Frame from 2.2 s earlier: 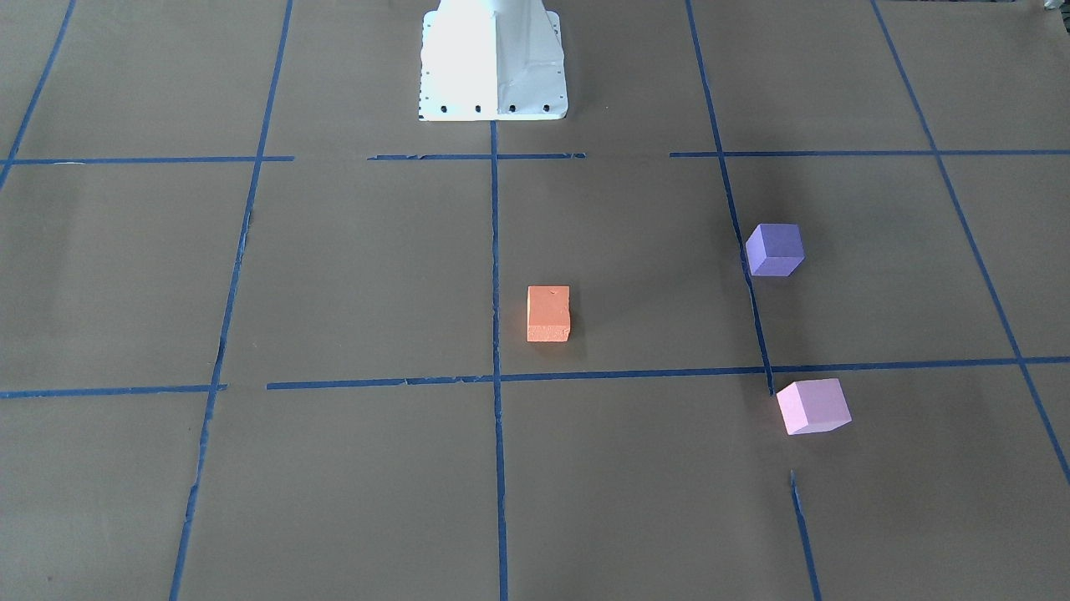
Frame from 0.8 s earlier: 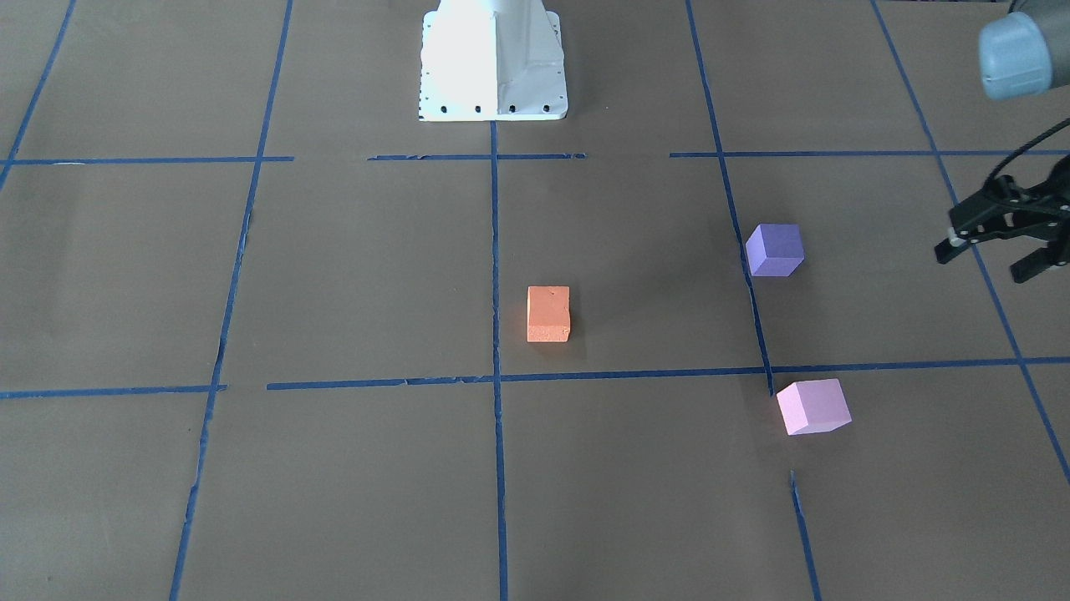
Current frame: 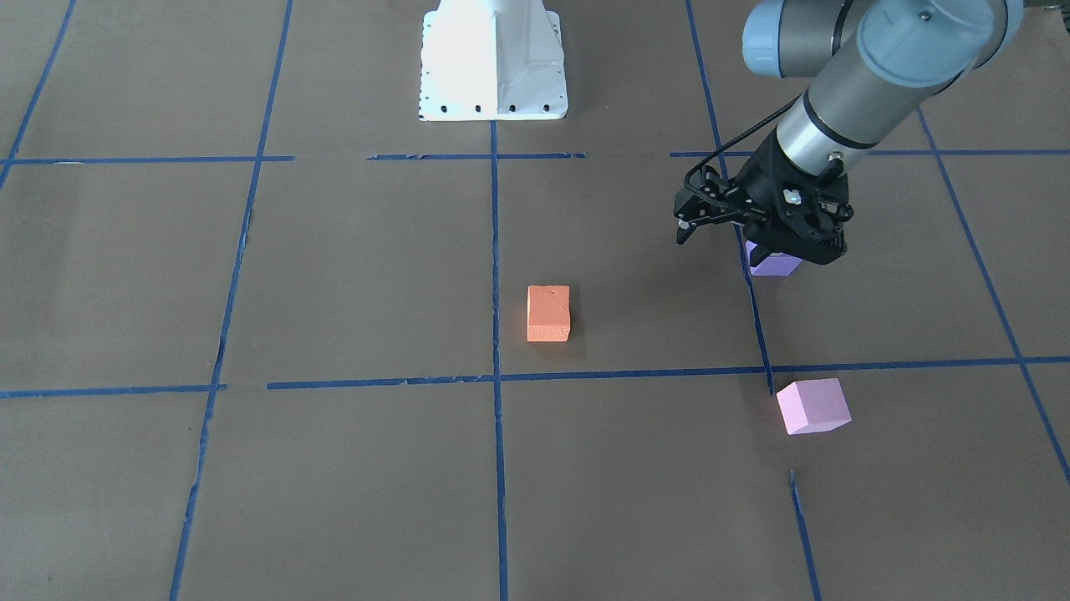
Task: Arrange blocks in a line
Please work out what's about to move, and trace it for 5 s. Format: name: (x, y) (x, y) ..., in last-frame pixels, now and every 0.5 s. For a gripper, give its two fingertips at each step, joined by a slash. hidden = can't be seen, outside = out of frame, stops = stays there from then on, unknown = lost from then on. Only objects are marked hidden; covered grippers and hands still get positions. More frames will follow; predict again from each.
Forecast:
orange block: (548, 314) (548, 314) (548, 314) (548, 314) (548, 314) (548, 314) (548, 312) (548, 311) (623, 309) (701, 308) (765, 308)
robot's left gripper: (752, 261)/(685, 239) (653, 260)/(589, 250) (599, 281)/(537, 280) (586, 290)/(525, 291) (583, 298)/(523, 298) (579, 306)/(520, 306) (576, 315)/(518, 315) (564, 314)/(528, 314) (596, 276)/(560, 274) (701, 286)/(666, 282) (789, 311)/(753, 307)

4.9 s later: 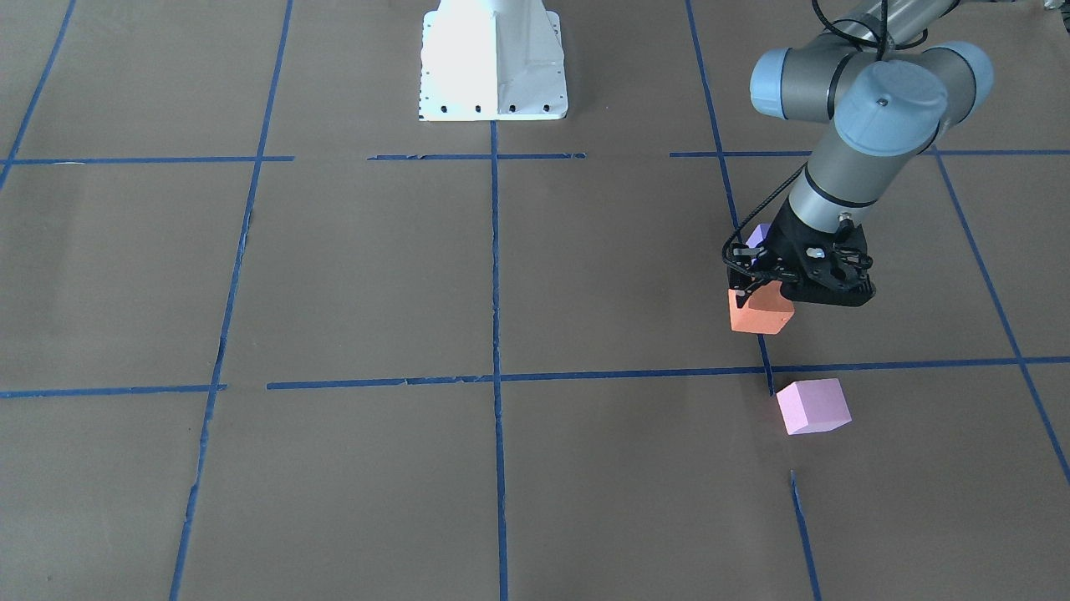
orange block: (761, 307) (779, 313) (796, 318) (803, 312) (804, 314) (806, 315) (800, 312) (793, 309) stops
robot's left gripper: (774, 307)/(738, 303) (818, 324)/(782, 321) (821, 324)/(787, 322) (819, 316)/(785, 314) (821, 314)/(789, 314) (820, 317)/(788, 318) (815, 317)/(784, 318) (806, 311)/(775, 312) (809, 309)/(770, 311) (817, 309)/(767, 310) (824, 298)/(765, 294)

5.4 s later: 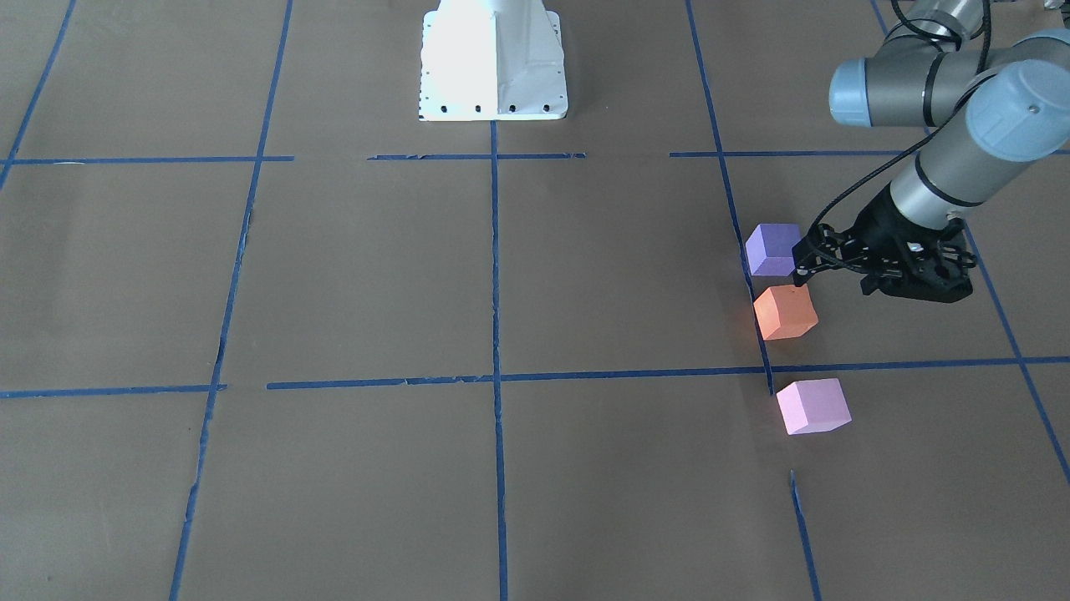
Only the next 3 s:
robot's left gripper: (897, 294)/(833, 283) (1068, 300)/(997, 285) outside outside outside stops

